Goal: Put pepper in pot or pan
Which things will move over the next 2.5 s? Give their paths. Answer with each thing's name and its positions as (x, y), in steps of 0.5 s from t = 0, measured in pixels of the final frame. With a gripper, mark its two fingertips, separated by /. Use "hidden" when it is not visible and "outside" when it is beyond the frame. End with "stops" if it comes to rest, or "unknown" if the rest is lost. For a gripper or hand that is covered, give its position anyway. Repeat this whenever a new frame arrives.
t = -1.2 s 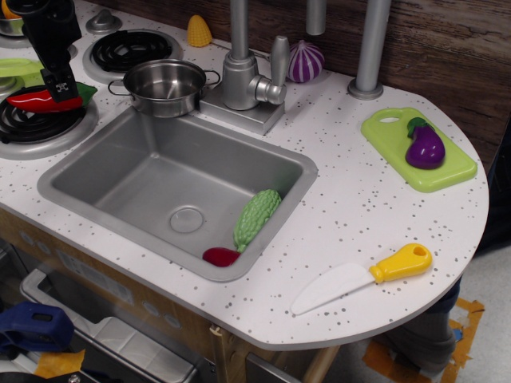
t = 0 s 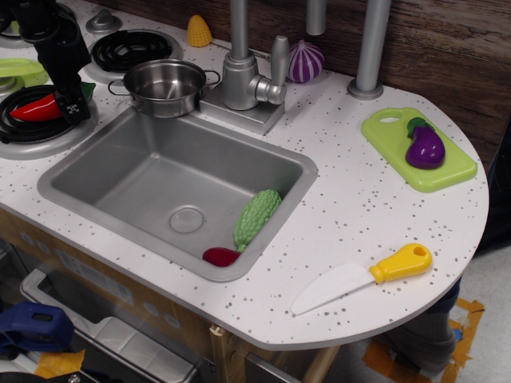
red chili pepper: (53, 105) (53, 83) (53, 61) (107, 39) (136, 56) (155, 76)
black gripper: (77, 122)/(69, 98) (79, 101)/(71, 77) (81, 80)/(74, 56) (137, 57)/(130, 36) (162, 69)/(155, 52) (177, 84)/(169, 70)

